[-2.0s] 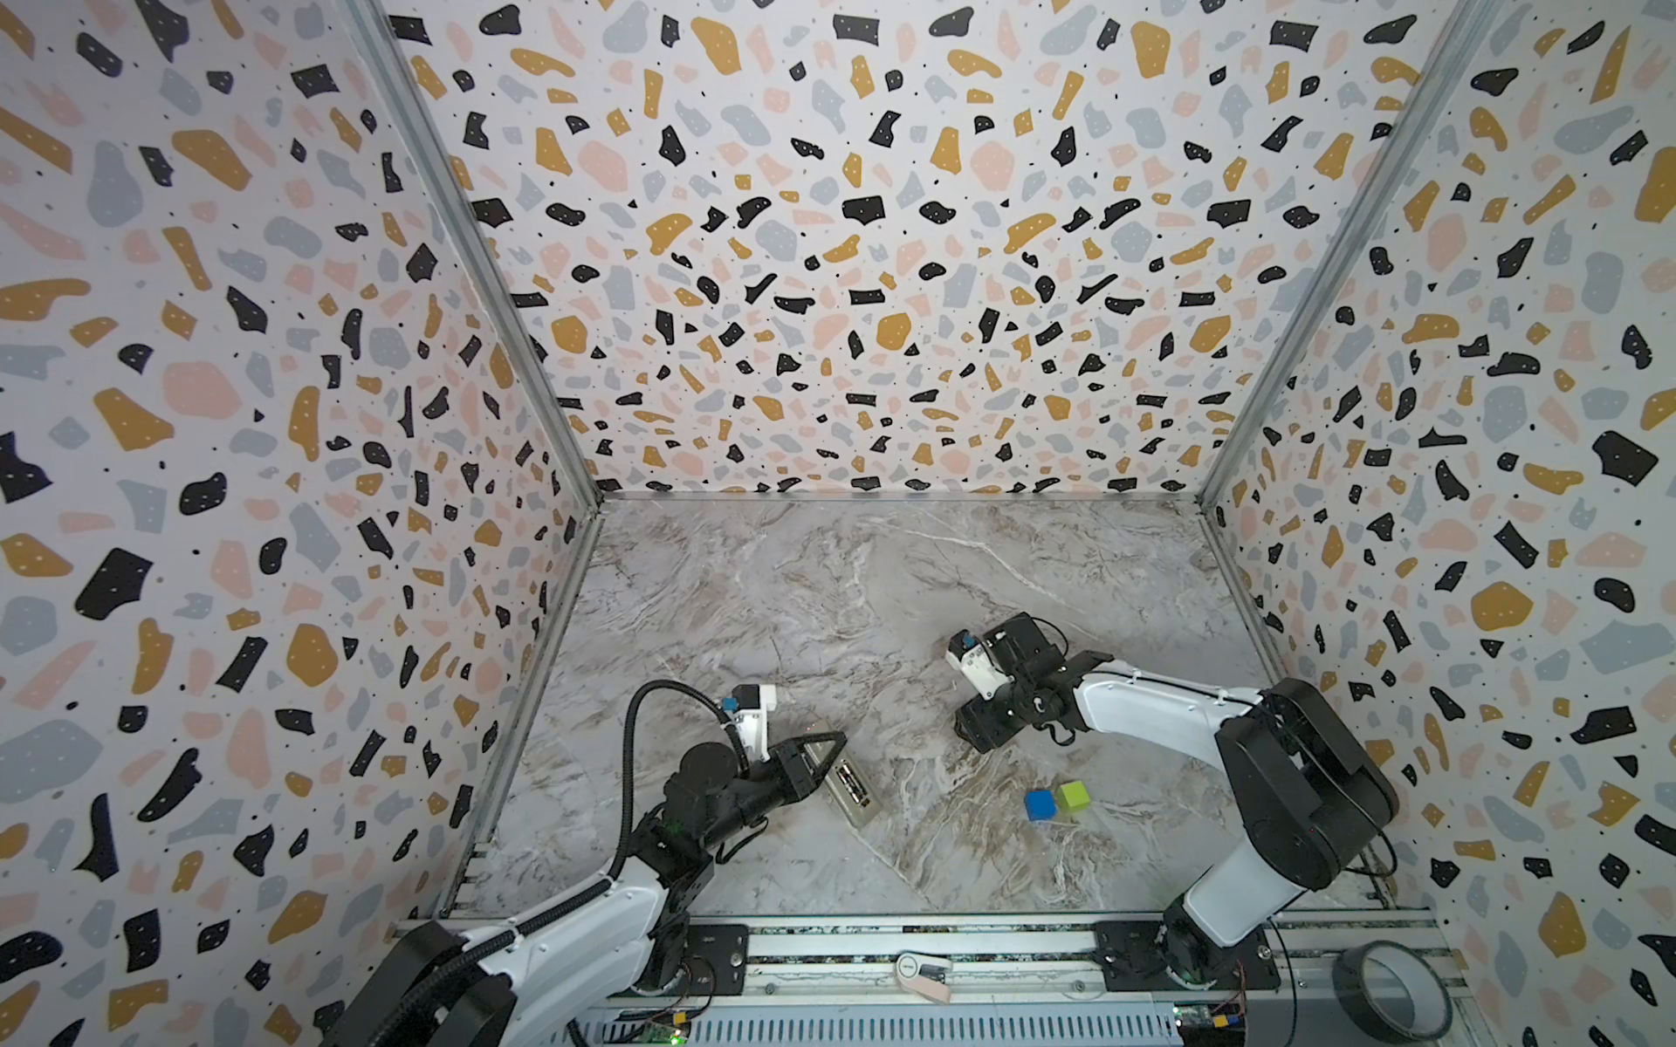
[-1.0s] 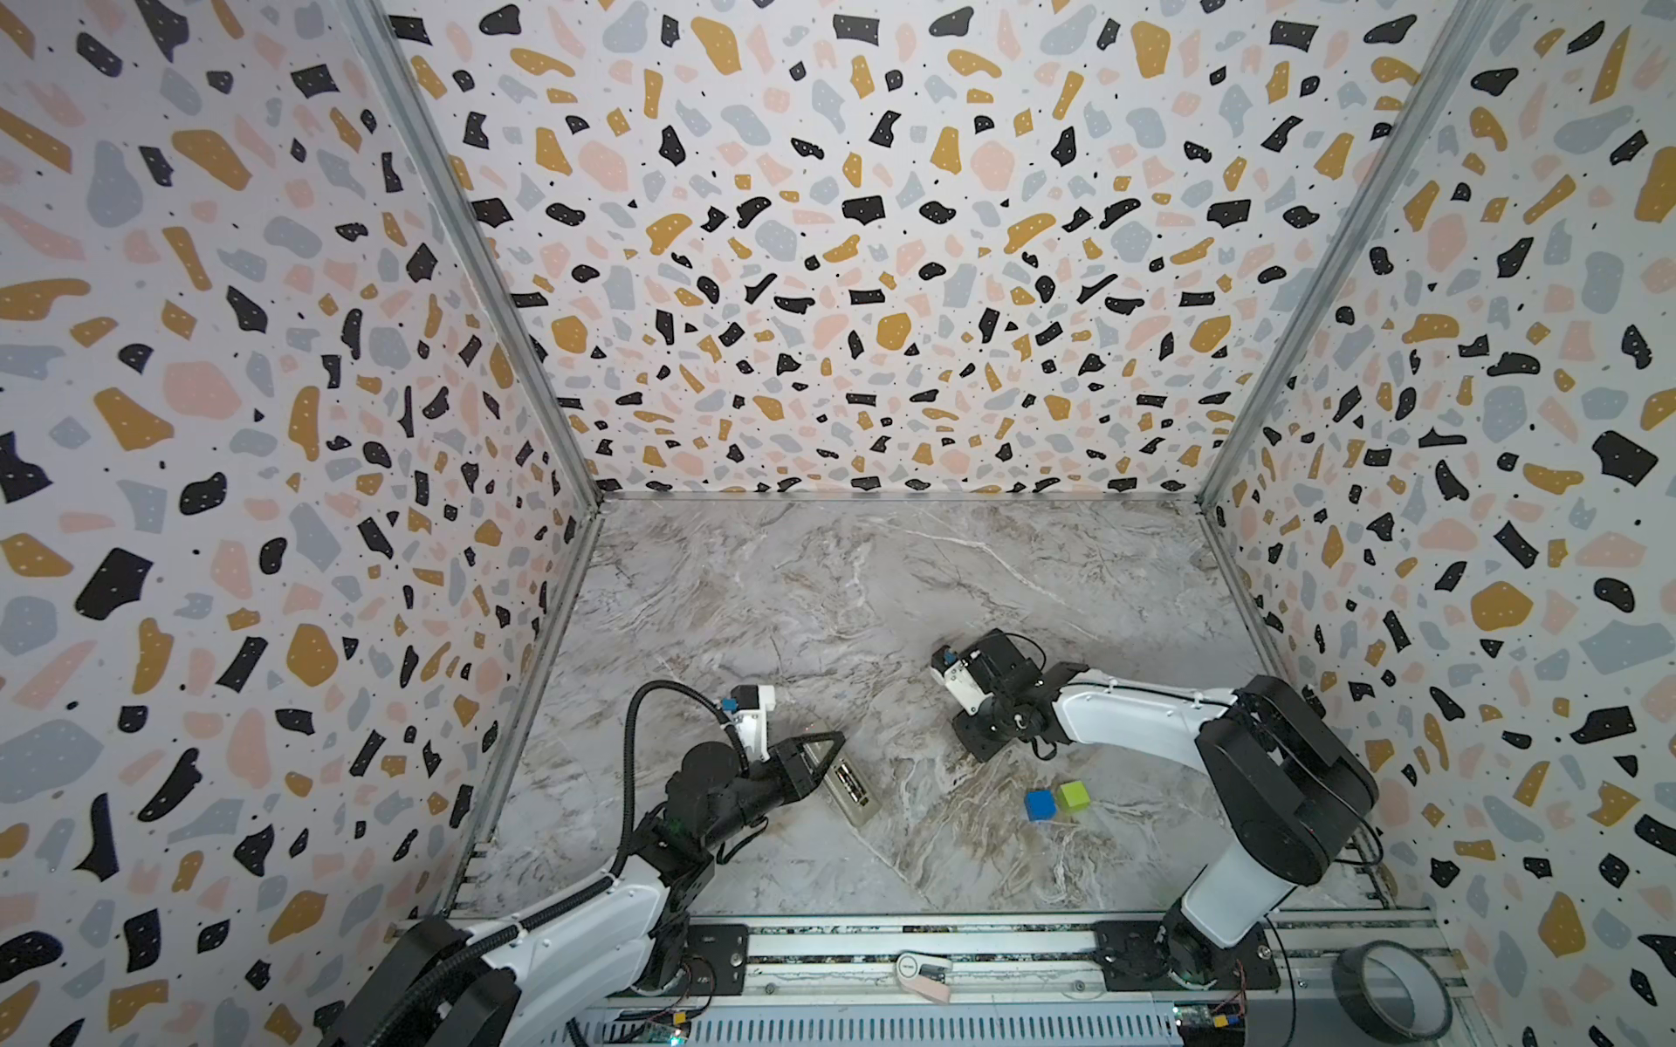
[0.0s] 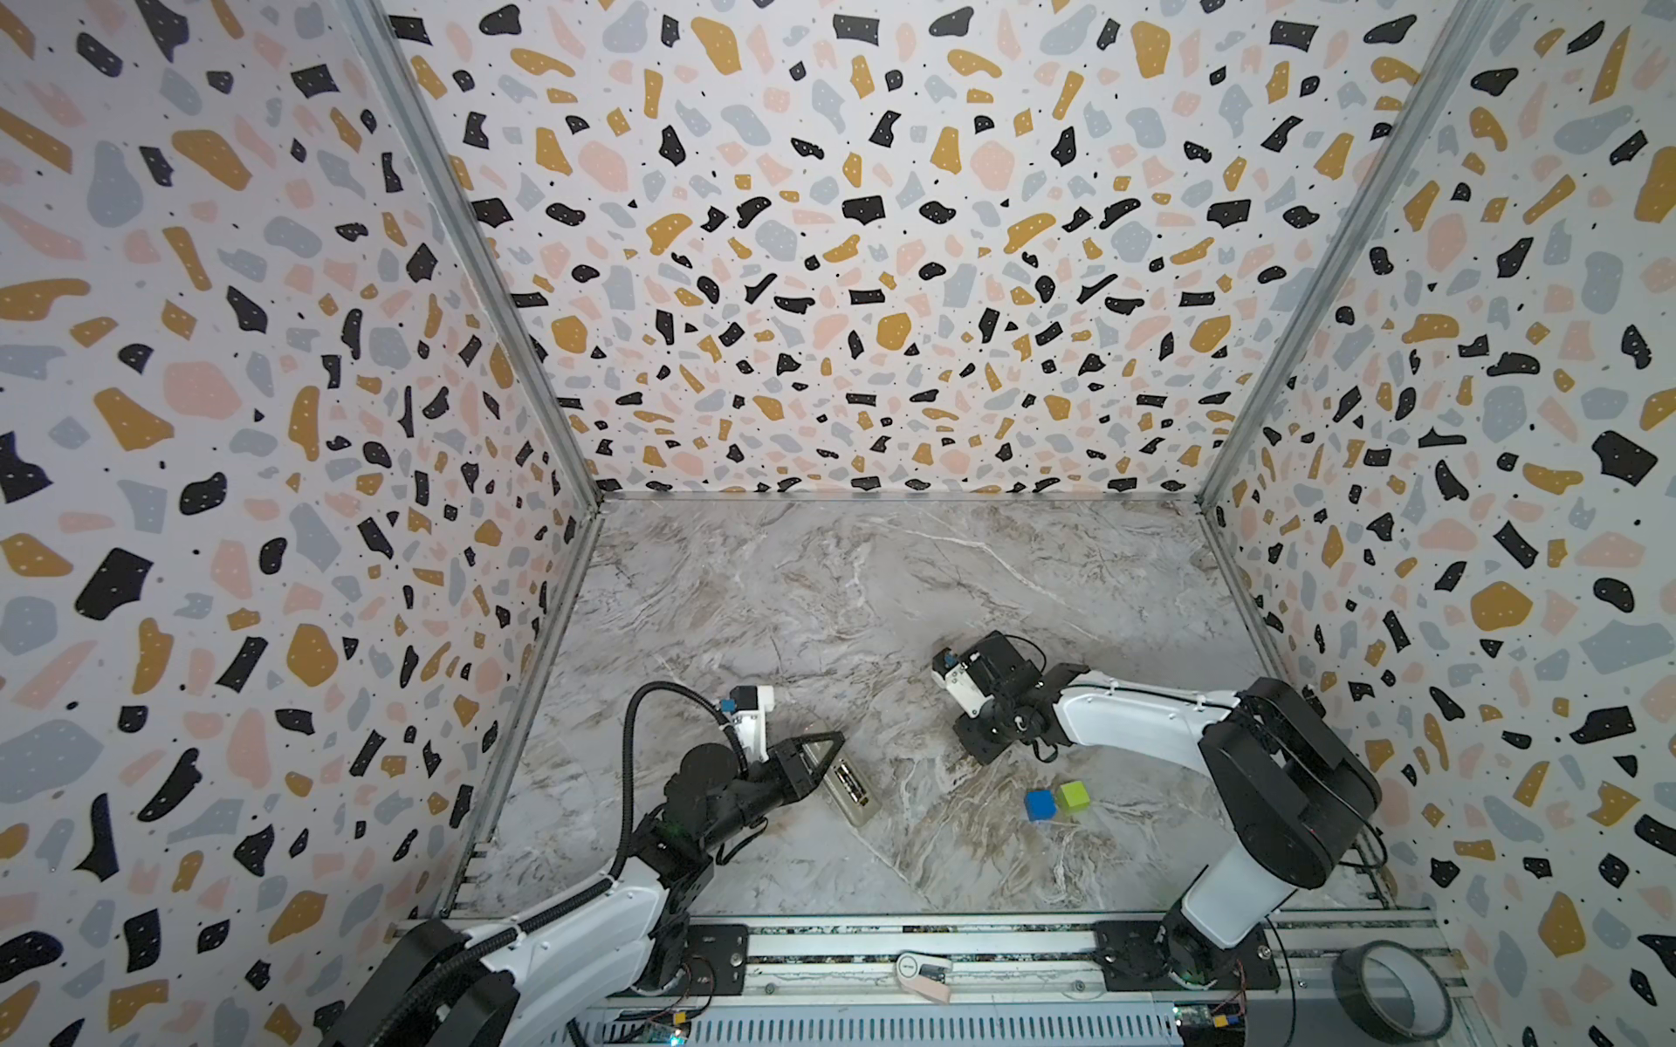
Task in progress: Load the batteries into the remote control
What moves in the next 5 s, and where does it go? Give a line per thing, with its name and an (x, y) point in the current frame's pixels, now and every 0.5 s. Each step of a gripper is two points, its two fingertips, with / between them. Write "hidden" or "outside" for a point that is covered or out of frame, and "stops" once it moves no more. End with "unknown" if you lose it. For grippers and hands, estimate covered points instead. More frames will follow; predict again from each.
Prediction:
white battery cover: (961, 767) (960, 767) (939, 770) (895, 770) (863, 766) (851, 762) stops
robot's left gripper: (834, 742)/(841, 739) (831, 736)/(838, 733) (825, 728)/(832, 724) (815, 714)/(821, 711) stops
robot's right gripper: (964, 738)/(975, 727) (965, 746)/(976, 735) (935, 741)/(945, 727) (887, 755)/(895, 739) (859, 773)/(867, 756) (851, 766)/(859, 750) stops

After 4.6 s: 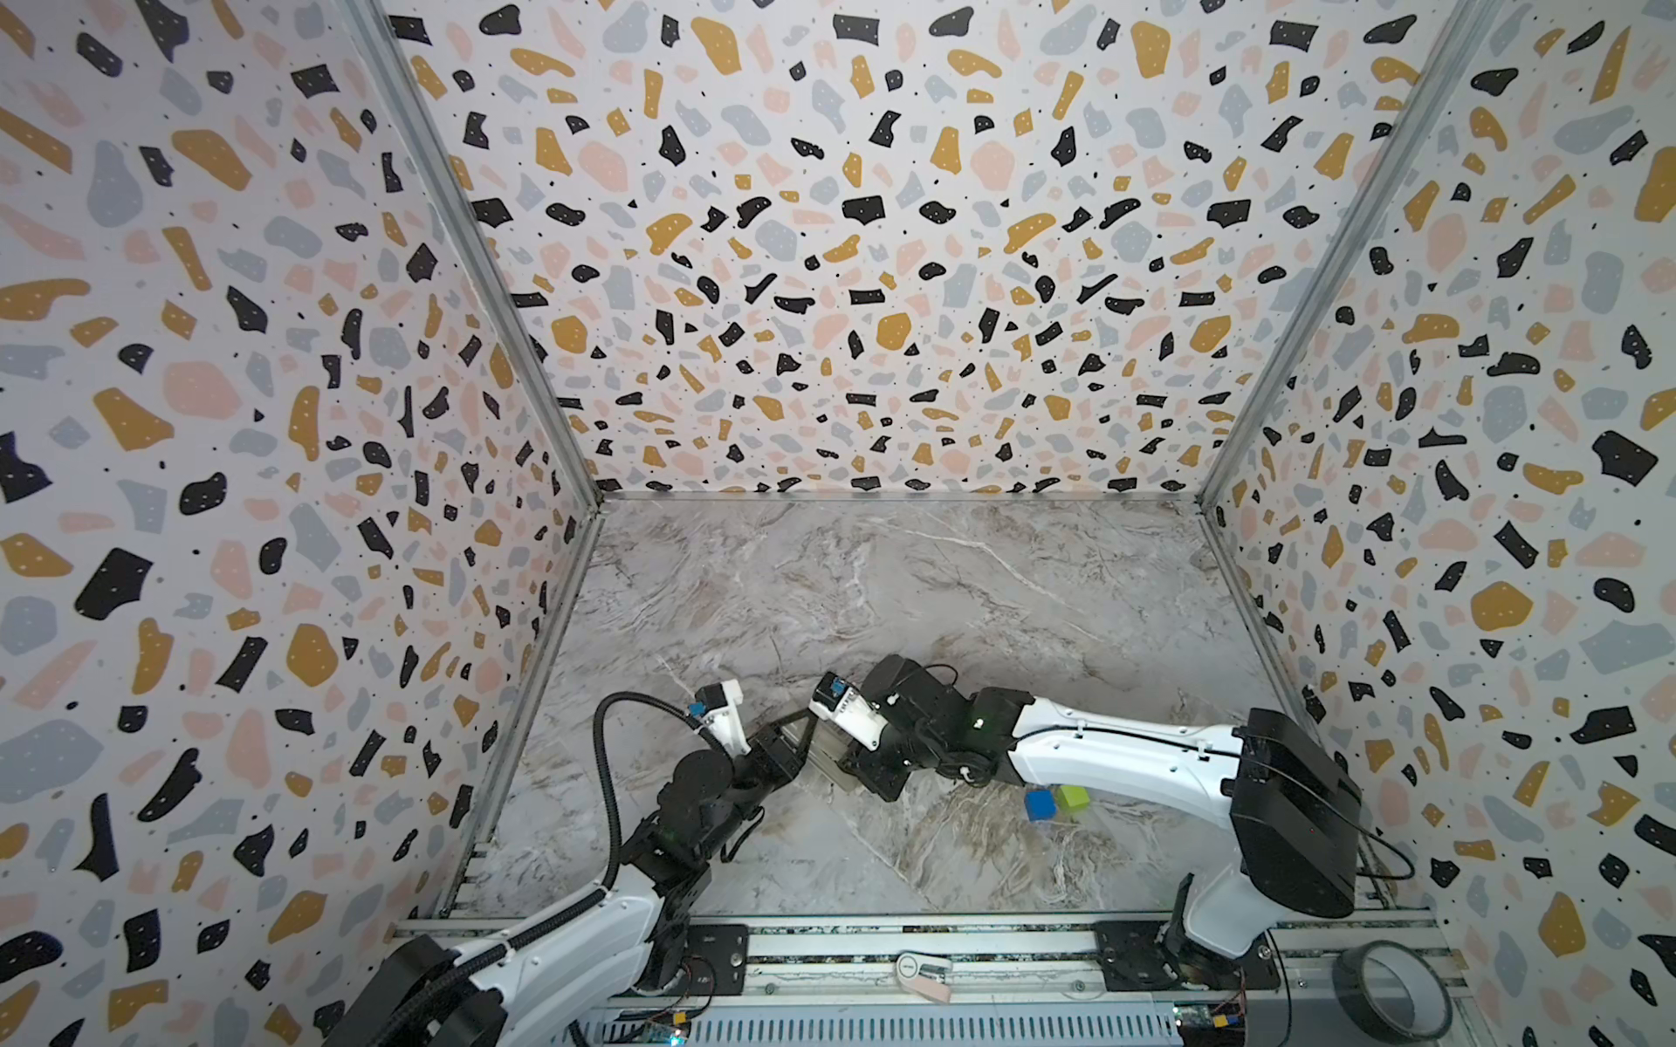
robot's right gripper: (840, 767)/(849, 752) (837, 771)/(848, 751) (830, 771)/(847, 741) (849, 774)/(864, 744) (866, 776)/(876, 754) (866, 782)/(878, 753) stops

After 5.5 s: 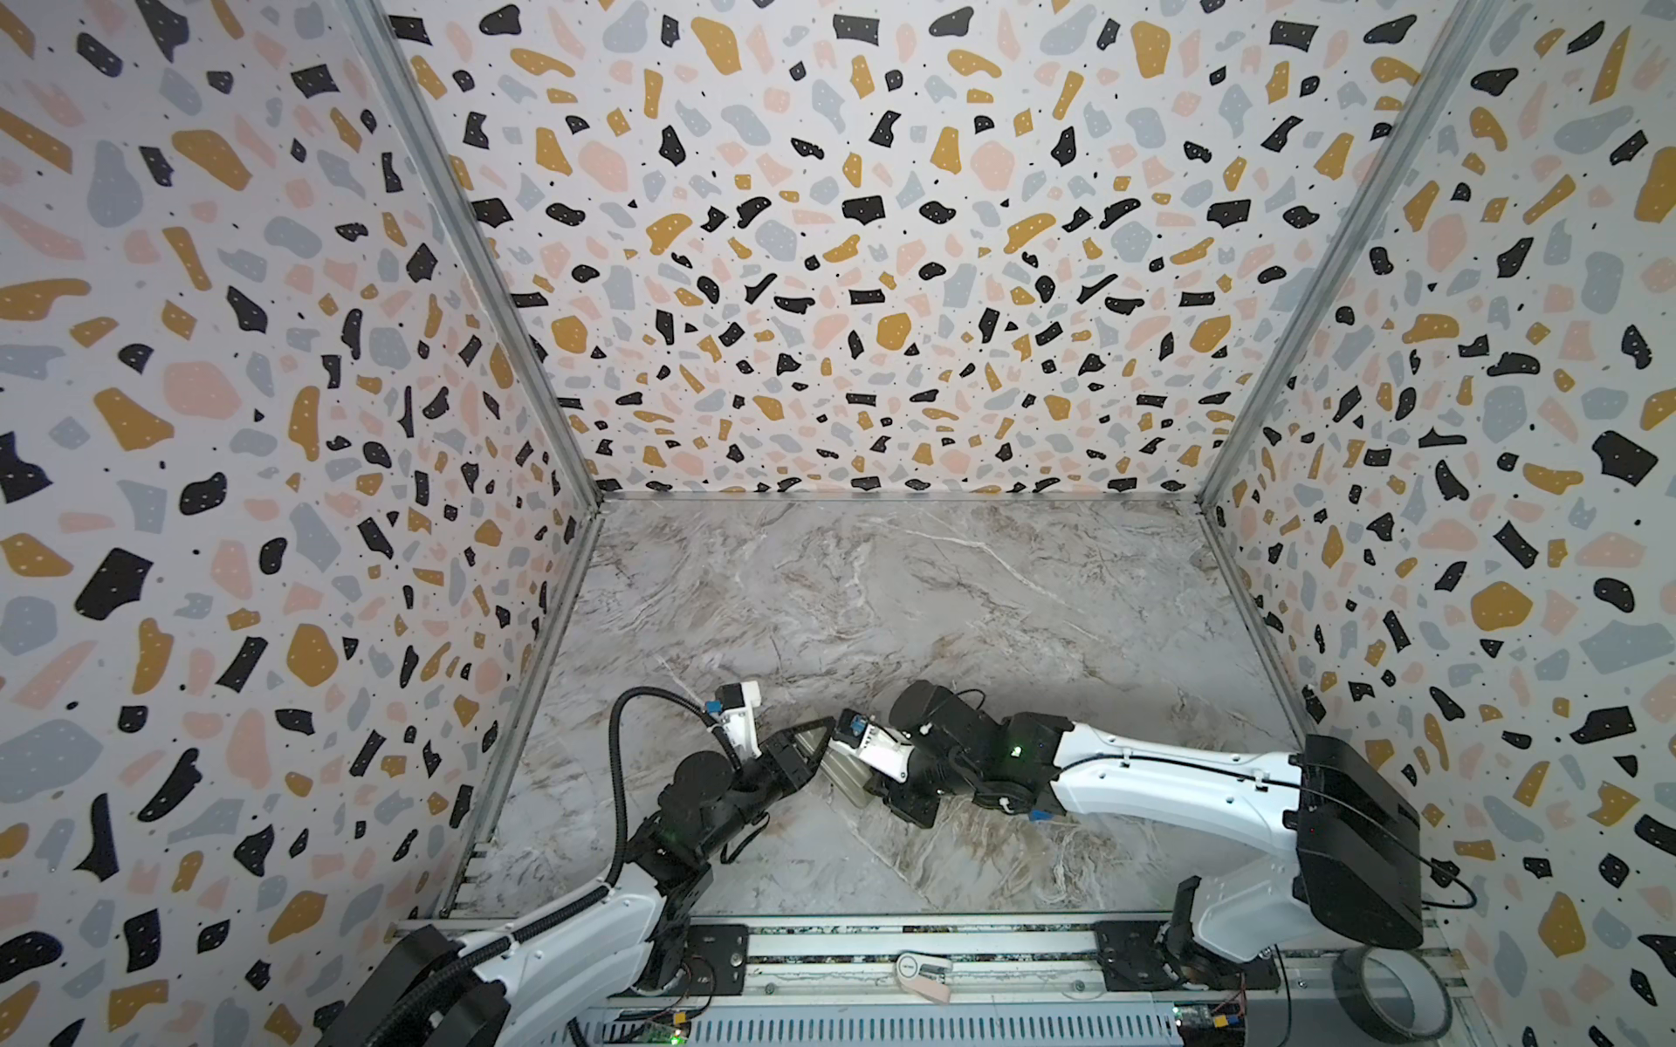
robot's right gripper: (866, 791)/(872, 776) (865, 793)/(872, 774) (863, 797)/(872, 769) (864, 762)/(876, 736) (852, 752)/(859, 738) (851, 756)/(854, 749) (850, 757)/(853, 751) (852, 758)/(860, 740) (856, 774)/(865, 751) stops

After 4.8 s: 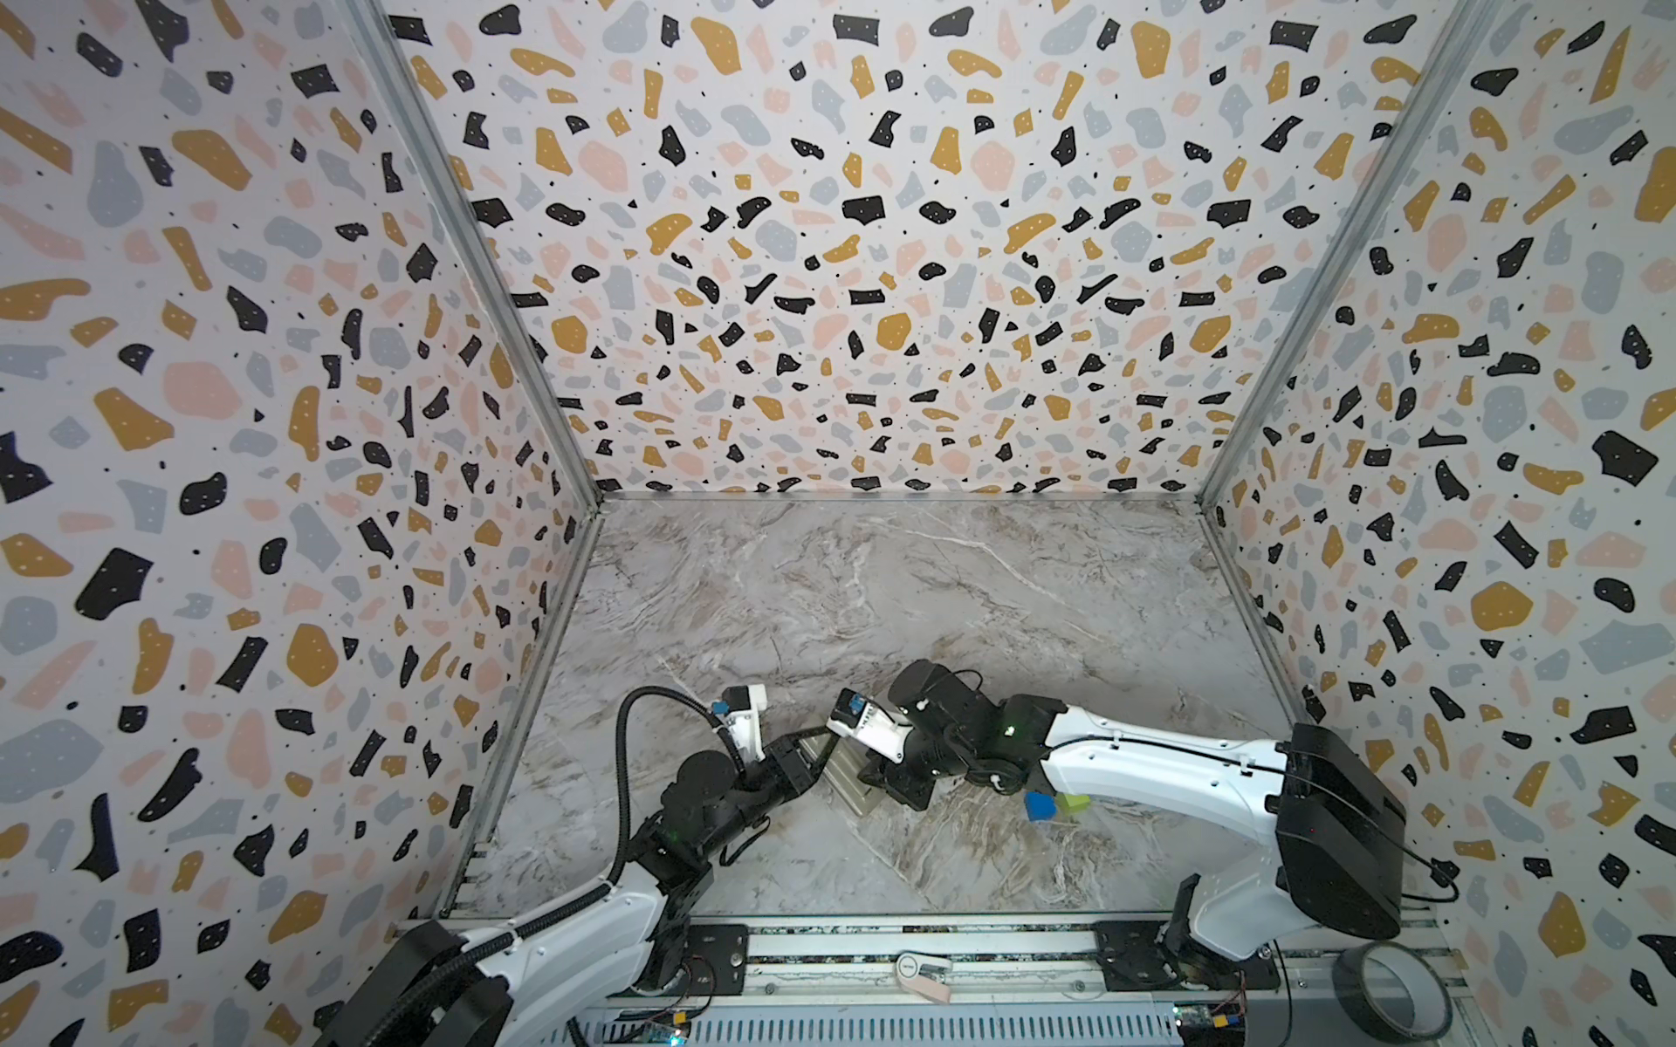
white remote control: (848, 775) (848, 777) (848, 770) (848, 761) (846, 754) (857, 743) (896, 701) (898, 701) stops
white battery cover: (854, 783) (854, 785) (854, 778) (853, 769) (851, 762) (862, 751) (904, 712) (906, 712) stops
robot's left gripper: (834, 735)/(839, 731) (830, 740)/(837, 736) (831, 729)/(836, 724) (828, 724)/(832, 720) (825, 721)/(830, 717) (828, 714)/(838, 706) (825, 702)/(863, 698) (866, 695)/(897, 727) (907, 691)/(927, 739) (918, 707)/(930, 749) (921, 712)/(931, 746)
robot's right gripper: (863, 776)/(871, 756) (856, 780)/(864, 760) (852, 798)/(869, 754) (844, 795)/(862, 758) (845, 789)/(863, 757) (855, 781)/(873, 750) (904, 743)/(922, 716) (907, 753)/(912, 720) (914, 775)/(910, 736) stops

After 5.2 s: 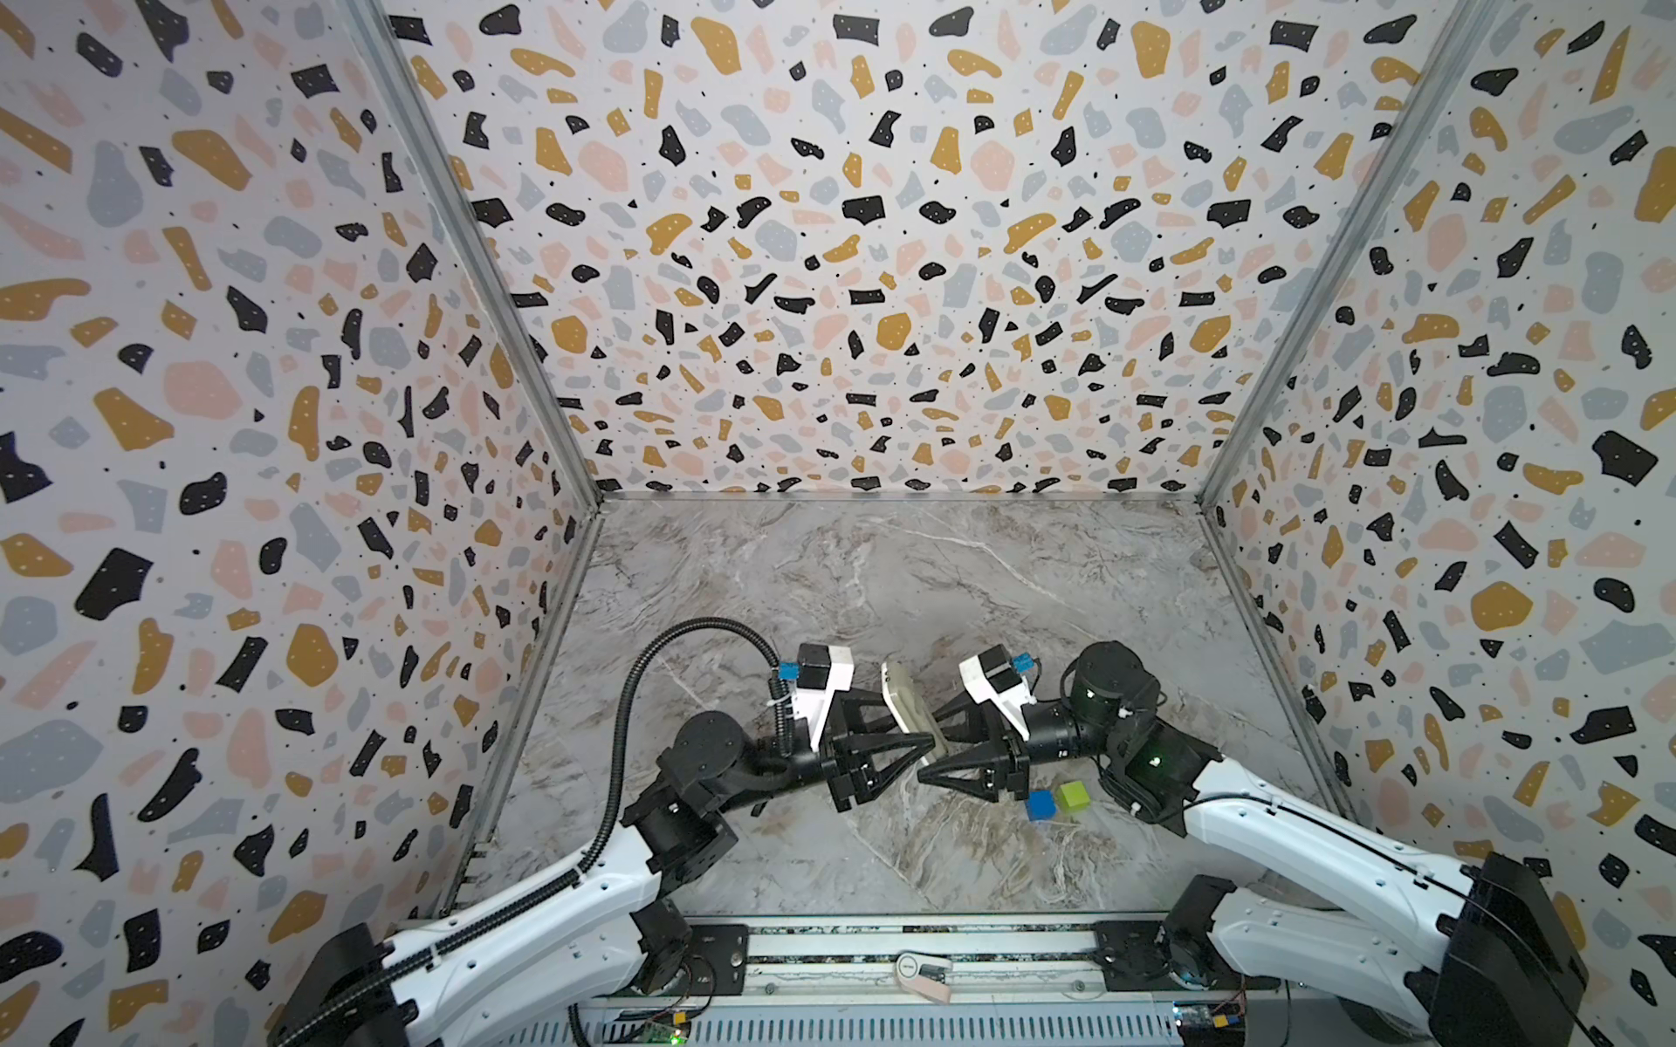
white remote control: (909, 707) (904, 699) (883, 699) (865, 710) (862, 725) (862, 741) stops
robot's left gripper: (921, 709)/(932, 742) (909, 695)/(930, 716) (875, 693)/(906, 703) (846, 708)/(881, 713) (845, 734)/(879, 737) (848, 737)/(881, 738) (847, 737)/(880, 739) (844, 743)/(876, 744) (842, 741)/(877, 742) (830, 736)/(888, 738) (691, 684)/(763, 667)
robot's right gripper: (918, 777)/(910, 737) (921, 762)/(928, 695) (953, 711)/(993, 662) (977, 708)/(1026, 667) (979, 715)/(1029, 677) (980, 714)/(1030, 677) (983, 716)/(1032, 680) (985, 715)/(1034, 679) (987, 713)/(1036, 677) (997, 710)/(1048, 676) (1043, 676)/(1105, 660)

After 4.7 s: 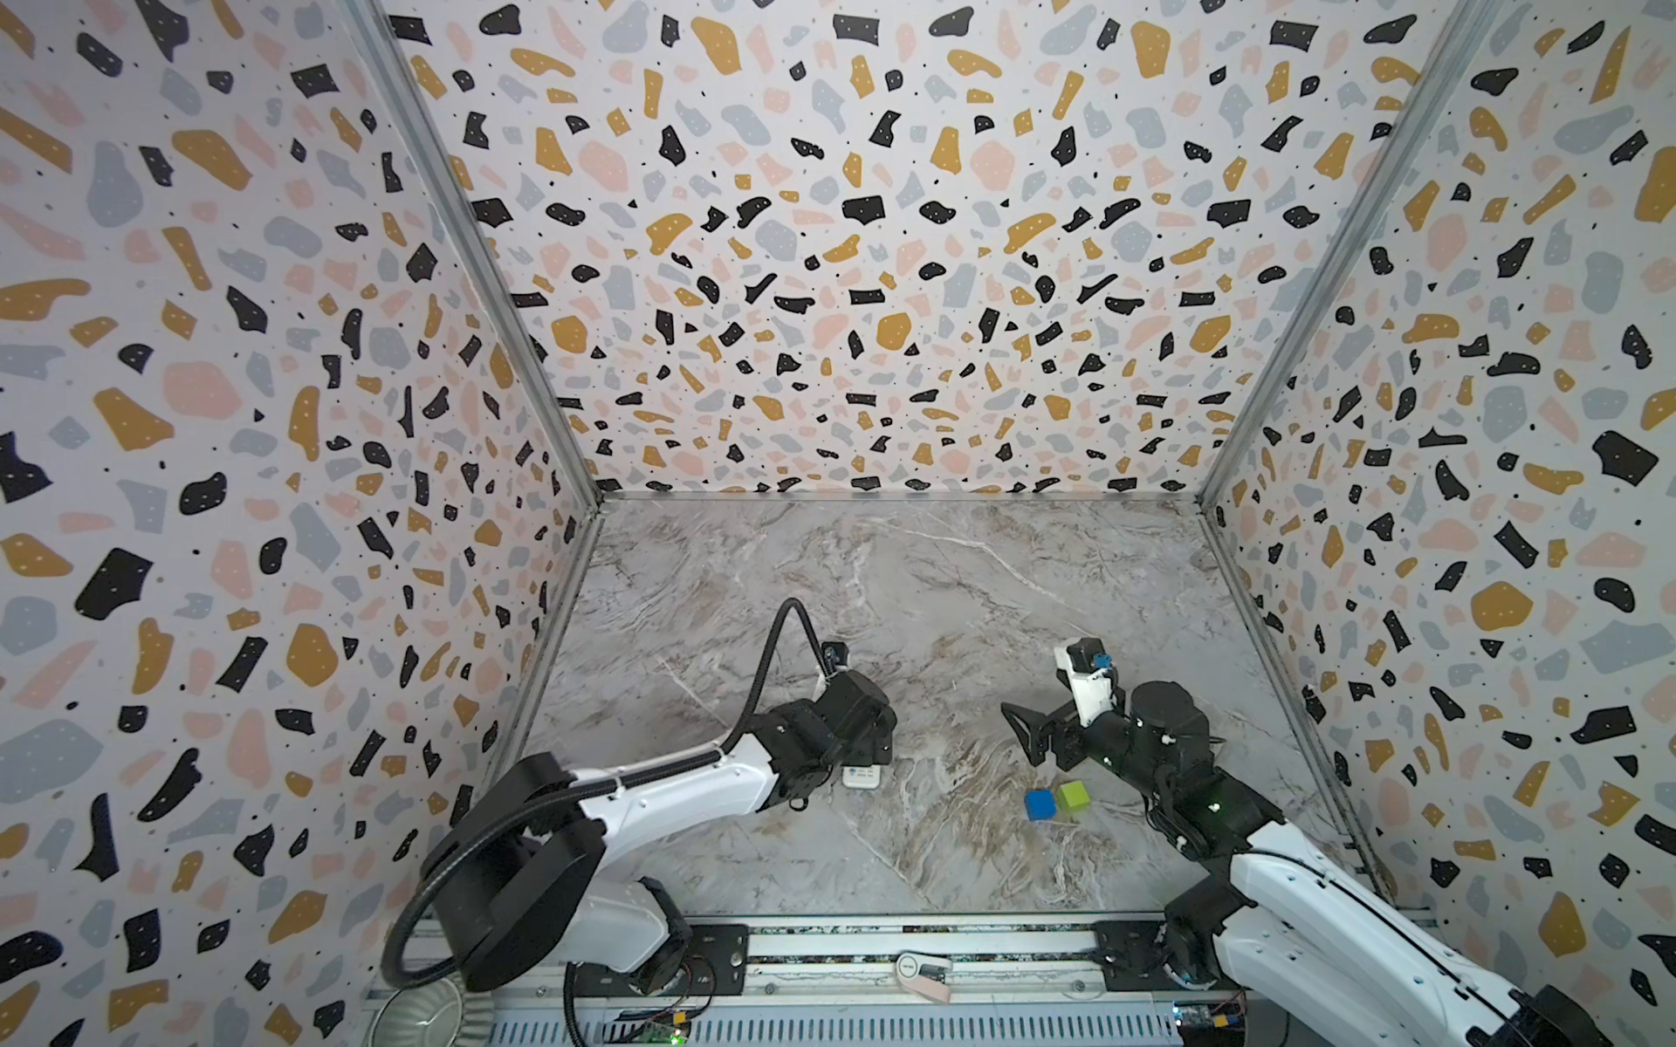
robot's left gripper: (815, 722)/(882, 725) (657, 682)/(730, 657) (605, 698)/(672, 664) (603, 695)/(673, 661) (622, 681)/(693, 658) (622, 657)/(691, 634) (614, 677)/(684, 652) stops
robot's right gripper: (1004, 707)/(1056, 675) (1055, 667)/(1120, 656) (1102, 662)/(1174, 665) (1102, 656)/(1172, 657) (1100, 636)/(1166, 637) stops

